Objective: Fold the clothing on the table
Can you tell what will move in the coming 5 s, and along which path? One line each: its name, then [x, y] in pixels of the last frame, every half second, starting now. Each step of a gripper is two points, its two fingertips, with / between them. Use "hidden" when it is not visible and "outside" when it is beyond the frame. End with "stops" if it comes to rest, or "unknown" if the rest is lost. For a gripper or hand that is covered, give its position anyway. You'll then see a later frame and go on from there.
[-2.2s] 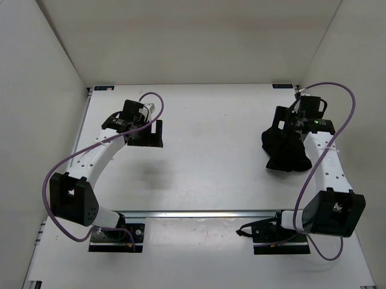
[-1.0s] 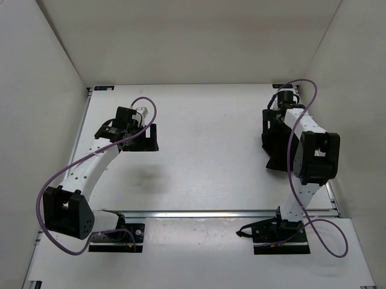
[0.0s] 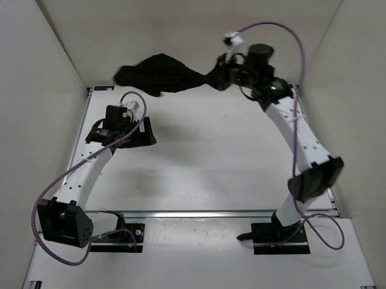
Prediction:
black garment: [159, 74] [199, 149] [216, 137] [235, 130] [224, 155] [222, 160] stops
robot's left gripper: [137, 142]/[157, 139] [136, 141]/[155, 138] [138, 143]/[157, 139] [144, 143]/[162, 140] [154, 149]/[171, 146] [183, 137]/[201, 138] [200, 148]/[217, 152] [185, 154]/[202, 154] [177, 152]/[194, 152] [181, 158]/[198, 157] [194, 191]/[207, 184]
robot's right gripper: [204, 80]/[204, 80] [223, 153]/[223, 153] [237, 83]/[237, 83] [219, 166]/[219, 166] [215, 182]/[217, 180] [246, 162]/[261, 164] [250, 161]/[262, 166] [239, 158]/[249, 160] [238, 159]/[246, 161] [239, 156]/[239, 157] [227, 155]/[228, 155]

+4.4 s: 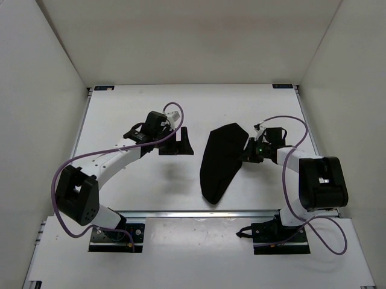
black garment: [222, 159] [223, 160] [224, 161] [226, 163] [227, 163] [222, 147] [209, 116] [207, 100] [207, 152] [209, 106] [203, 96]
robot's left gripper: [177, 153]/[194, 152] [191, 189]/[205, 184] [202, 193]/[213, 183] [204, 203]/[216, 190] [204, 203]/[212, 193] [209, 196]/[209, 196] [173, 113]/[173, 113] [178, 104]/[178, 104] [171, 164]/[171, 164] [173, 77]/[173, 77] [169, 115]/[169, 115]
robot's right gripper: [239, 159]/[239, 159] [229, 152]/[229, 152] [237, 158]/[237, 159] [242, 163]/[242, 163] [244, 163]/[244, 163] [244, 162]/[245, 162] [238, 99]/[239, 99] [248, 109]/[249, 109] [238, 166]/[239, 166] [246, 82]/[246, 82] [244, 118]/[244, 118]

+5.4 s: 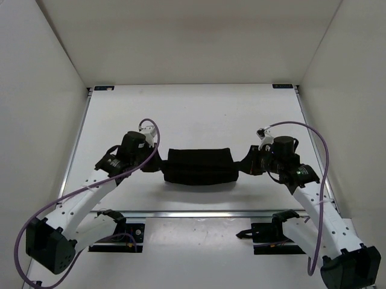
black garment: [200, 167] [201, 167] [200, 166] [199, 166] [198, 165] [198, 165] [198, 165] [198, 164] [197, 163] [198, 159] [198, 158]
robot's left gripper: [165, 163]/[165, 163] [168, 160]/[169, 160] [162, 134]/[169, 133] [179, 166]/[179, 166] [183, 148]/[183, 148] [175, 146]/[175, 146] [173, 128]/[173, 128] [178, 165]/[178, 165] [174, 157]/[174, 157] [172, 143]/[173, 143] [164, 145]/[169, 144]
robot's right gripper: [236, 167]/[236, 167] [233, 157]/[235, 158] [232, 145]/[232, 145] [218, 164]/[218, 164] [212, 146]/[212, 146] [221, 144]/[221, 144] [222, 132]/[222, 132] [210, 159]/[210, 159] [214, 150]/[214, 150] [220, 139]/[224, 140] [226, 154]/[235, 155]

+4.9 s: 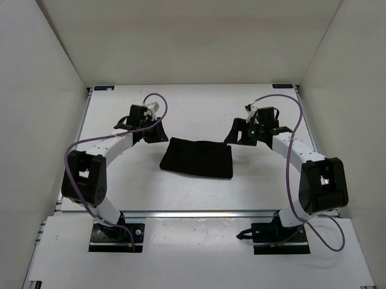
black garment: [198, 158] [198, 158] [197, 158] [198, 153] [195, 153] [191, 155] [191, 155] [191, 155] [189, 156] stops
robot's left gripper: [163, 140]/[168, 140] [162, 159]/[164, 159] [163, 165]/[163, 165] [173, 168]/[173, 168] [178, 168]/[178, 168] [178, 168]/[178, 168] [176, 168]/[176, 168] [173, 155]/[173, 155] [176, 141]/[176, 141] stops
robot's right gripper: [225, 142]/[236, 143] [225, 164]/[234, 166] [226, 165]/[226, 165] [223, 142]/[223, 142] [197, 151]/[197, 151] [183, 154]/[183, 154] [179, 145]/[186, 144] [199, 147]/[199, 147] [187, 157]/[187, 157] [177, 173]/[177, 173] [191, 145]/[191, 145]

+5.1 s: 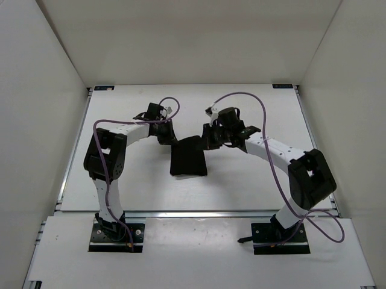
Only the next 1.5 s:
robot's left gripper: [178, 144]/[178, 144] [167, 138]/[182, 135] [150, 152]/[167, 150] [136, 169]/[156, 166]
robot's right gripper: [196, 149]/[196, 149] [204, 154]/[214, 154] [200, 157]/[211, 156] [204, 153]/[217, 151]

